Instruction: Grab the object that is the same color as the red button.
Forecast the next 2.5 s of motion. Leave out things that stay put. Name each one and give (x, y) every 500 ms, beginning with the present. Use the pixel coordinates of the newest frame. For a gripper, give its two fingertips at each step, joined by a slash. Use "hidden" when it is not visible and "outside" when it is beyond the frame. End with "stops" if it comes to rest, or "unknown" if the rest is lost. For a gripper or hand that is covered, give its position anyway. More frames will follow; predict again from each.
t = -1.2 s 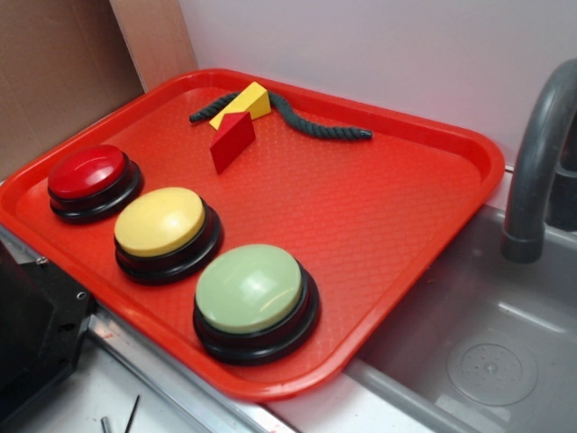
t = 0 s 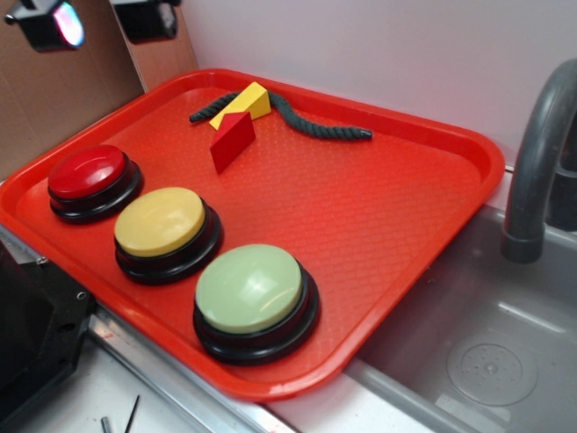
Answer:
red wedge block: (232, 141) (232, 141) (229, 135) (222, 121) (215, 107) (198, 20)
robot's right gripper: (79, 51)/(156, 43) (153, 100)/(219, 90) (192, 149)/(252, 142) (210, 153)/(253, 146) (208, 120)/(245, 116) (202, 32)/(243, 30)

